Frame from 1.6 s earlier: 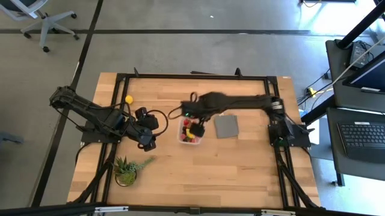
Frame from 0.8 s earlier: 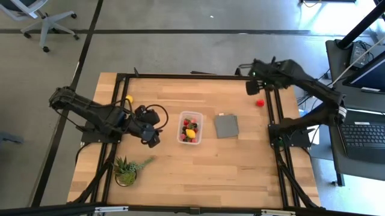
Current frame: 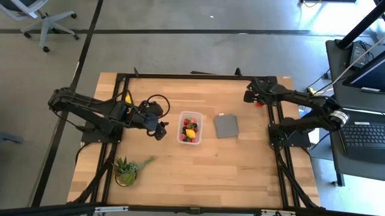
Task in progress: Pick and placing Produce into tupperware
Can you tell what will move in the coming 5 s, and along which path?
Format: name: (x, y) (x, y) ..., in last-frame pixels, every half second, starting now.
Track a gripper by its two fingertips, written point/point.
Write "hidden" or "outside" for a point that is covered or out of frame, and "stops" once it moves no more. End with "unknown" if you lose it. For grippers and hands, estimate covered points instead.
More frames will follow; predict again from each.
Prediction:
red toy fruit: (260, 103) (260, 103) (260, 103) (260, 103) (260, 103) hidden hidden hidden (208, 102) (192, 123) (195, 123)
robot's right gripper: (253, 99)/(265, 101) (254, 100)/(265, 103) (254, 101)/(265, 103) (252, 101)/(264, 102) (253, 102)/(262, 103) (254, 103)/(261, 104) (254, 103)/(260, 103) (229, 96)/(233, 94) (203, 107)/(205, 101) (190, 129)/(191, 123) (190, 131)/(194, 119)

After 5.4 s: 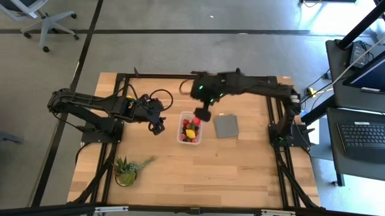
robot's left gripper: (161, 109)/(166, 117) (160, 105)/(165, 114) (152, 97)/(158, 104) (142, 89)/(153, 95) (137, 89)/(149, 92) (129, 89)/(141, 91) (121, 105)/(132, 104) (125, 101)/(136, 100) (124, 99)/(135, 97) stops
robot's right gripper: (194, 116)/(197, 102) (218, 84)/(224, 70) (229, 91)/(235, 80) (228, 88)/(235, 77) stops

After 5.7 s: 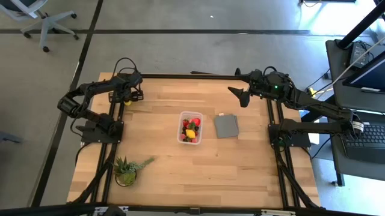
yellow toy lemon: (128, 101) (127, 105) (126, 108) (125, 111) (134, 111) (149, 107) hidden hidden (186, 128) stops
robot's left gripper: (124, 102)/(132, 101) (124, 102)/(132, 102) (124, 103)/(131, 103) (124, 111)/(131, 111) (132, 113)/(138, 114) (165, 103)/(170, 105) (190, 116)/(193, 122) (191, 122)/(194, 129) (172, 81)/(177, 89) (144, 81)/(148, 89) (138, 87)/(143, 93)
robot's right gripper: (228, 87)/(235, 76) (228, 87)/(235, 76) (228, 87)/(235, 76) (228, 88)/(235, 76) (228, 88)/(235, 76) (228, 88)/(235, 76) (228, 88)/(234, 76) (228, 87)/(234, 77) (230, 87)/(236, 76) (249, 86)/(256, 75) (249, 92)/(256, 81)

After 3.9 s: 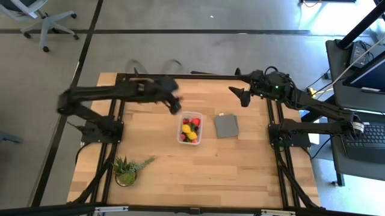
robot's left gripper: (179, 92)/(184, 100) (146, 79)/(150, 87) (139, 87)/(144, 93) (140, 90)/(145, 96) (144, 95)/(149, 100) stops
robot's right gripper: (229, 87)/(235, 77) (247, 85)/(255, 74) (249, 90)/(257, 80) (252, 94)/(258, 84) (249, 97)/(255, 87) (243, 103)/(250, 93) stops

